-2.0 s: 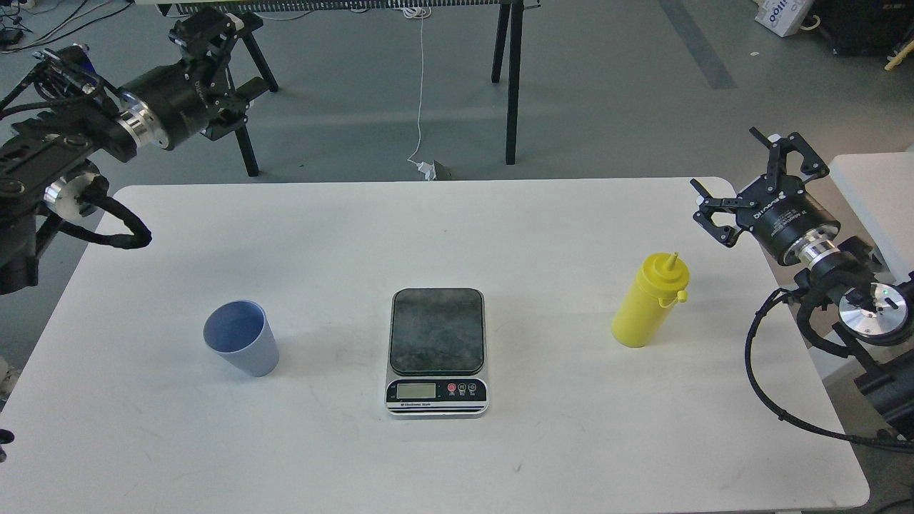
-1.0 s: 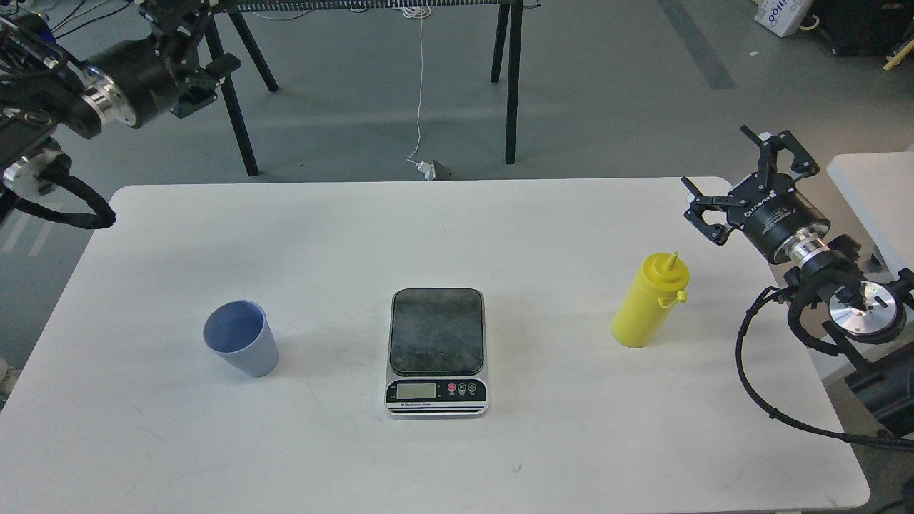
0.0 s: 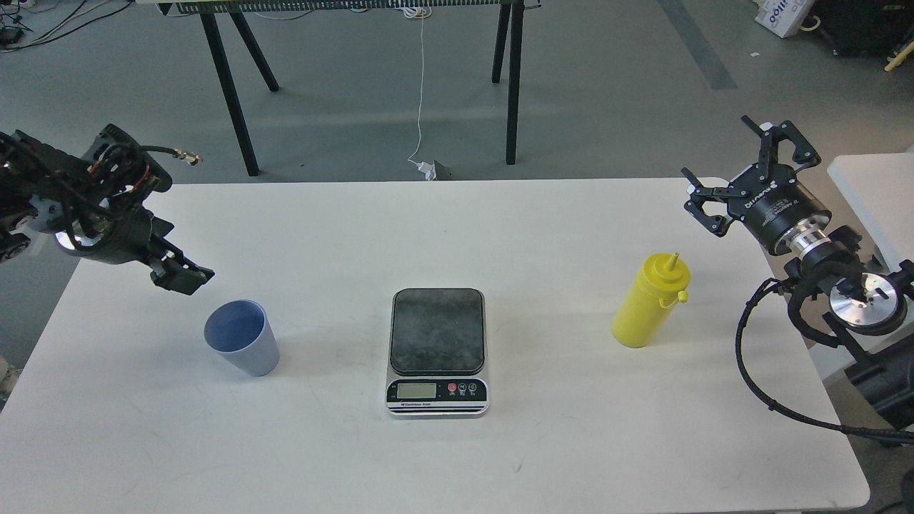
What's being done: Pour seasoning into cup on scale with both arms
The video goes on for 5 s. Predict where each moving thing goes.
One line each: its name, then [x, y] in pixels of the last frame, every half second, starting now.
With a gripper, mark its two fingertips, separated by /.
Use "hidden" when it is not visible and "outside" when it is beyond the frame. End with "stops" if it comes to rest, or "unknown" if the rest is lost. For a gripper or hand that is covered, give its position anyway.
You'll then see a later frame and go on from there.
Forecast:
blue plastic cup: [243, 338] [243, 338] [243, 338] [243, 338] [243, 338] [267, 323] [366, 255] [435, 266] [420, 296] [430, 305] [433, 304]
robot's left gripper: [208, 278]/[171, 234] [219, 311]/[186, 268] [233, 324]/[201, 283] [245, 334]/[217, 301] [250, 325]/[234, 306] [238, 316]/[236, 314] [292, 203]/[289, 200] [428, 245]/[426, 241] [416, 275]/[414, 272] [431, 292]/[419, 273] [445, 259]/[410, 224]
robot's right gripper: [745, 118]/[688, 165] [745, 122]/[689, 168] [746, 122]/[690, 169] [746, 126]/[690, 172] [747, 131]/[691, 176] [747, 134]/[692, 179] [748, 134]/[693, 179] [752, 142]/[697, 187] stops

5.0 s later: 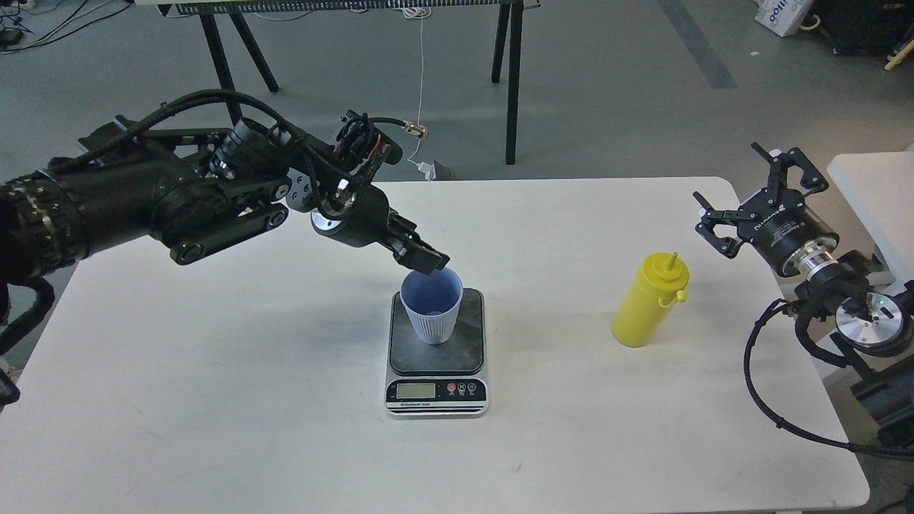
robot's left gripper: [445, 265]/[411, 229] [363, 48]/[318, 61] [183, 21]/[182, 77] [191, 50]/[189, 103] [189, 63]/[187, 116] [193, 70]/[190, 122] [189, 89]/[186, 140] [194, 93]/[191, 144] [195, 109]/[191, 159] [193, 111]/[189, 160] [191, 122]/[186, 170]
robot's right gripper: [755, 145]/[700, 188] [723, 114]/[675, 165] [722, 91]/[669, 143] outside/[852, 72] outside/[851, 166] outside/[896, 200] [903, 232]/[829, 234] [799, 273]/[736, 277] [743, 299]/[684, 307] [710, 306]/[652, 317] [692, 302]/[636, 314]

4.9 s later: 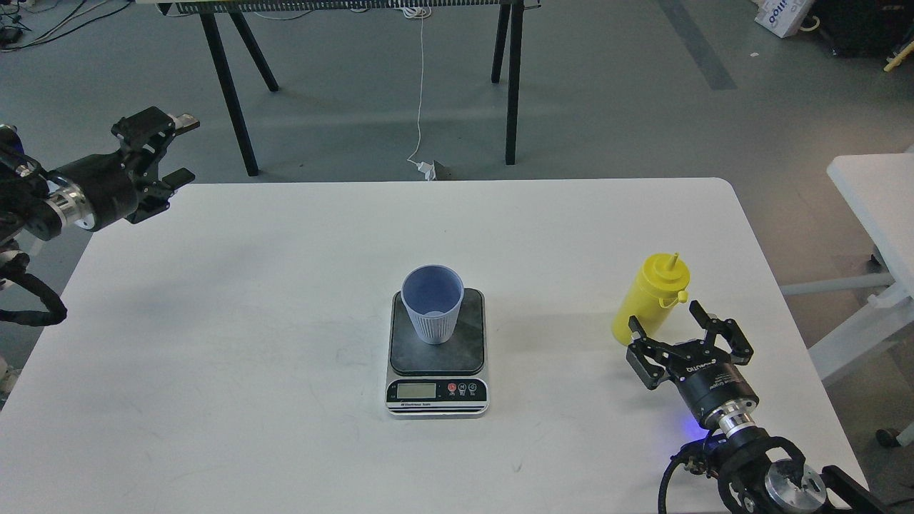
yellow squeeze bottle: [650, 301] [650, 301] [650, 301] [648, 298] [641, 279] [606, 68] [468, 94] [439, 137] [413, 179] [425, 170] [438, 125]
robot's left gripper: [191, 120]/[187, 170] [189, 129]/[184, 178] [191, 132]/[186, 180] [191, 138]/[186, 187] [194, 139]/[189, 187] [191, 137]/[186, 185] [191, 137]/[186, 185] [195, 128]/[191, 177] [203, 129]/[198, 178] [208, 128]/[203, 176] [202, 115]/[197, 164]
robot's right gripper: [694, 302]/[638, 315] [684, 292]/[629, 305] [665, 290]/[612, 304] [652, 283]/[613, 293] [629, 265]/[622, 267] [607, 50]/[601, 58] [453, 75]/[456, 82] [408, 132]/[414, 133] [392, 172]/[398, 172] [409, 172]/[415, 171] [419, 120]/[425, 122]

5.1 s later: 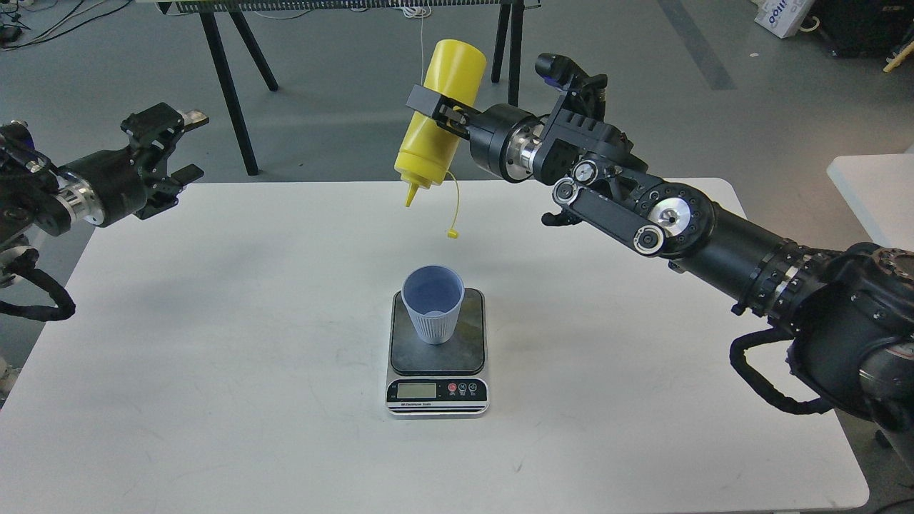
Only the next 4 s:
yellow squeeze bottle: [440, 117] [578, 27] [648, 139] [655, 245] [665, 281] [664, 292] [667, 308] stops
robot's right gripper: [421, 99]/[426, 102] outside [640, 133]/[633, 137] [641, 227]/[635, 231] [656, 264]/[640, 270] [681, 270]/[627, 291] [693, 288]/[639, 311] [720, 341]/[665, 365] [789, 281]/[727, 312]

